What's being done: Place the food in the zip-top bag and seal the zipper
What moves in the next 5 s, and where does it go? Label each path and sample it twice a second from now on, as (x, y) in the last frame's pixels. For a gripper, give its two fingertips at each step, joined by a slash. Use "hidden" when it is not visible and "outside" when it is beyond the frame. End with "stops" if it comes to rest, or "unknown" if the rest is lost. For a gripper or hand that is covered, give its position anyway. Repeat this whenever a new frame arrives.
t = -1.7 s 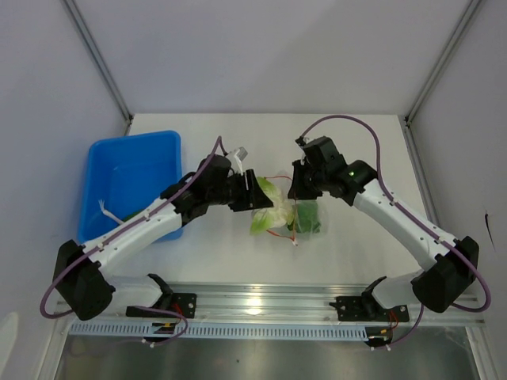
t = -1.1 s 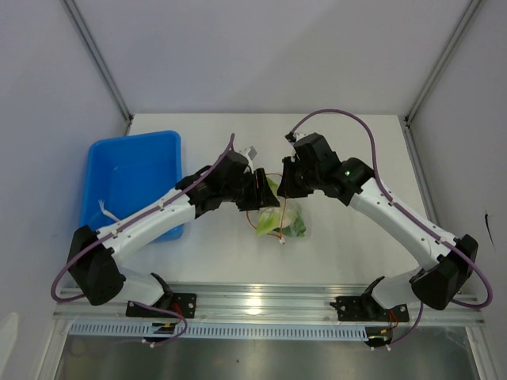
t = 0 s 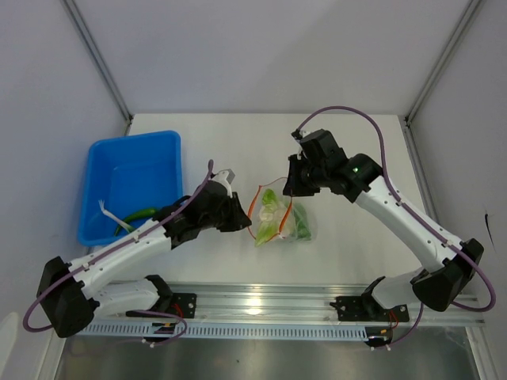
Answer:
clear zip-top bag with orange zipper: (281, 214) (283, 213) (283, 194) (297, 205) (302, 182) (308, 178) (304, 204) (304, 180) (305, 202) (295, 201) (287, 200)
pale green and white cabbage: (275, 217) (276, 216) (289, 195) (303, 204) (303, 188) (305, 188) (303, 211) (304, 189) (310, 209) (298, 208) (289, 209)
green lettuce leaf: (299, 222) (301, 220) (271, 215) (292, 214) (291, 192) (308, 196) (302, 217) (298, 192) (319, 212) (313, 211) (307, 207)
robot's left gripper: (247, 222)/(250, 222) (257, 226)/(257, 226) (276, 178)/(276, 178) (268, 222)/(268, 222) (277, 189)/(277, 189) (288, 200)/(288, 200) (286, 214)/(286, 214) (289, 187)/(289, 187) (279, 222)/(279, 222) (258, 190)/(281, 190) (155, 184)/(180, 168)
robot's right gripper: (284, 192)/(284, 192) (285, 191)/(285, 191) (312, 162)/(312, 162) (316, 185)/(316, 185) (332, 157)/(332, 157) (322, 166)/(322, 166) (321, 180)/(321, 180) (322, 161)/(322, 161) (313, 186)/(313, 186) (302, 176)/(302, 176) (289, 177)/(289, 177)

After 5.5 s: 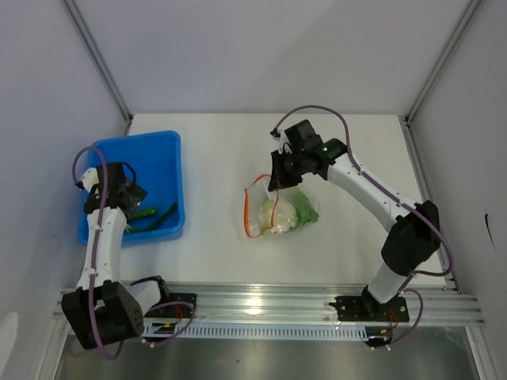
clear zip-top bag with orange zipper: (279, 207) (283, 206) (286, 204) (288, 201) (289, 201) (289, 201) (289, 201) (289, 199) (288, 201) (277, 215) (272, 223)
pale green and white cabbage: (278, 215) (279, 212) (281, 210) (282, 208) (283, 208) (283, 208) (283, 208) (283, 206) (284, 207) (274, 221) (269, 229)
green lettuce leaf: (300, 207) (302, 207) (305, 206) (307, 204) (308, 204) (308, 204) (308, 204) (309, 203) (308, 204) (298, 221) (294, 231)
spring onion: (136, 224) (136, 224) (137, 225) (139, 225) (144, 207) (145, 186) (145, 166) (174, 163) (219, 180) (244, 199) (249, 217)
robot's left gripper: (118, 223)/(136, 200) (121, 234)/(136, 213) (120, 232)/(134, 211) (124, 225)/(126, 222) (125, 196)/(127, 194) (126, 179)/(127, 177) (120, 157)/(121, 156) (154, 145)/(155, 144) (210, 151)/(211, 151) (249, 168)/(249, 169) (257, 186)/(257, 187)
robot's right gripper: (270, 189)/(270, 189) (276, 190)/(276, 190) (276, 188)/(276, 188) (281, 185)/(281, 185) (281, 185)/(281, 185) (280, 185)/(280, 185) (280, 184)/(280, 184) (280, 181)/(280, 181) (277, 184)/(277, 184) (274, 195)/(274, 195) (274, 197)/(274, 197)

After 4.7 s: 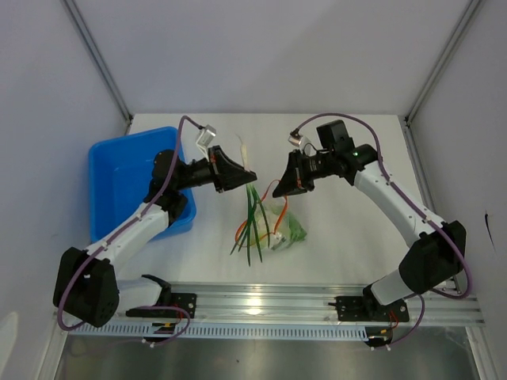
clear zip-top bag with orange zipper: (272, 222) (272, 224) (272, 223) (270, 223) (272, 221) (281, 220) (278, 217) (278, 209) (276, 217) (276, 213) (276, 210)
pale green and white cabbage: (269, 228) (269, 230) (269, 229) (267, 228) (268, 227) (278, 230) (275, 231) (273, 216) (272, 230) (269, 223) (268, 218)
green lettuce leaf: (292, 229) (295, 232) (295, 232) (293, 230) (295, 228) (302, 226) (297, 223) (290, 203) (295, 222) (291, 210) (292, 211)
spring onion: (251, 206) (249, 224) (257, 221) (266, 216) (268, 215) (265, 221) (264, 225) (268, 228) (265, 226) (267, 223) (261, 230)
robot's left gripper: (256, 175)/(257, 176) (254, 192)/(254, 193) (267, 196)/(267, 197) (276, 187)/(277, 188) (277, 184)/(278, 185) (273, 201)/(274, 202) (274, 203)/(275, 204) (274, 202)/(275, 202) (271, 199)/(272, 200) (271, 194)/(273, 195) (262, 193)/(263, 193)
robot's right gripper: (273, 195)/(273, 195) (274, 198)/(274, 198) (273, 198)/(273, 198) (272, 197)/(272, 197) (272, 195)/(272, 195) (271, 188)/(271, 188) (271, 189)/(271, 189) (270, 185)/(270, 185) (270, 188)/(270, 188) (266, 189)/(266, 189) (273, 189)/(273, 189)

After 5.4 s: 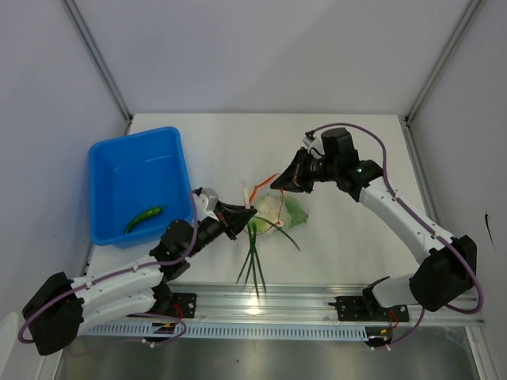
pale green and white cabbage: (268, 214) (265, 222) (269, 215) (272, 217) (275, 219) (279, 219) (277, 216) (270, 216) stops
green lettuce leaf: (294, 211) (291, 223) (287, 199) (290, 200) (294, 204) (298, 208) (296, 208) (290, 216) (283, 219) (283, 223) (289, 220)
spring onion: (256, 236) (261, 219) (268, 220) (268, 223) (269, 222) (268, 222) (264, 219) (255, 214) (250, 218) (248, 219) (252, 221)
robot's left gripper: (255, 207)/(256, 209) (258, 181)/(260, 182) (269, 190)/(270, 192) (275, 193)/(276, 194) (276, 196)/(277, 197) (284, 197)/(285, 198) (288, 199)/(289, 199) (273, 203)/(285, 209) (253, 200)/(270, 208) (247, 195)/(265, 204) (227, 192)/(246, 197)
robot's right gripper: (271, 186)/(271, 186) (268, 188)/(268, 188) (263, 182)/(263, 182) (266, 182)/(266, 182) (268, 178)/(268, 178) (269, 175)/(269, 175) (270, 176)/(270, 176) (271, 176)/(271, 176) (272, 178)/(272, 178) (272, 183)/(272, 183) (273, 184)/(273, 184)

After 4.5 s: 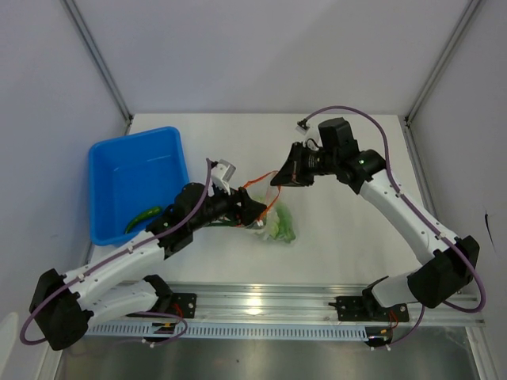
clear zip-top bag with orange zipper: (269, 211) (270, 210) (271, 210) (274, 208) (273, 209) (271, 209) (270, 209) (273, 212) (275, 216) stops
pale green and white cabbage: (265, 218) (267, 215) (268, 214) (270, 213) (270, 214) (268, 214) (266, 214) (270, 217) (271, 221) (272, 226) (273, 220)
green lettuce leaf: (283, 223) (289, 220) (293, 218) (295, 215) (294, 217) (292, 218) (289, 218) (294, 221) (295, 225) (295, 229) (295, 219)
spring onion: (248, 219) (252, 221) (255, 222) (258, 222) (258, 222) (257, 221) (258, 219) (260, 217) (255, 222) (250, 227) (259, 235)
robot's left gripper: (247, 196)/(265, 205) (229, 191)/(248, 197) (215, 223)/(235, 219) (223, 236)/(241, 232) (233, 235)/(244, 232) (235, 234)/(241, 233) (241, 221)/(243, 221) (266, 210)/(268, 210) (267, 210)/(278, 211) (227, 203)/(249, 206) (237, 212)/(256, 216)
robot's right gripper: (272, 182)/(272, 182) (273, 184)/(273, 184) (273, 182)/(273, 182) (273, 182)/(273, 182) (274, 183)/(274, 183) (274, 183)/(274, 183) (274, 183)/(274, 183) (267, 185)/(267, 185) (265, 189)/(265, 189) (271, 190)/(271, 190) (276, 195)/(276, 195)

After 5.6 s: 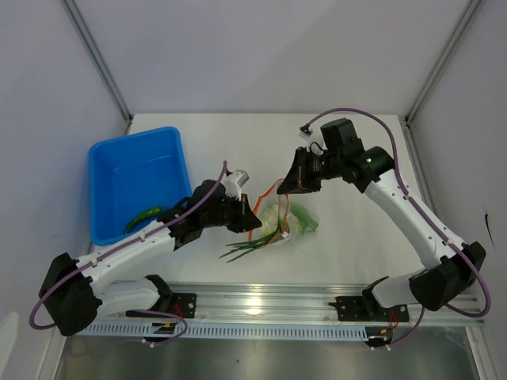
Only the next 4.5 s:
clear zip-top bag with orange zipper: (282, 215) (285, 207) (284, 207) (283, 208) (282, 208) (284, 208) (291, 200) (290, 210) (296, 208) (286, 199)
pale green and white cabbage: (280, 219) (282, 219) (283, 220) (282, 220) (282, 221) (284, 221) (290, 212) (290, 221) (296, 218) (276, 216)
green lettuce leaf: (302, 218) (287, 222) (277, 226) (276, 227) (275, 227) (278, 227) (306, 219) (302, 229) (307, 224) (282, 227)
spring onion: (264, 234) (288, 222) (293, 215) (293, 215) (294, 215) (295, 213) (293, 203) (293, 215) (294, 216) (291, 194)
robot's left gripper: (261, 224)/(261, 224) (271, 219)/(271, 219) (278, 215)/(278, 215) (278, 215)/(278, 215) (278, 215)/(278, 215) (278, 216)/(278, 216) (273, 208)/(273, 208) (275, 216)/(275, 216) (274, 227)/(274, 227) (275, 203)/(275, 203)
robot's right gripper: (278, 191)/(278, 191) (292, 195)/(307, 197) (310, 204)/(324, 205) (310, 207)/(319, 207) (304, 209)/(318, 209) (312, 213)/(316, 213) (311, 184)/(311, 184) (314, 194)/(314, 194) (322, 207)/(322, 207) (327, 191)/(327, 191)

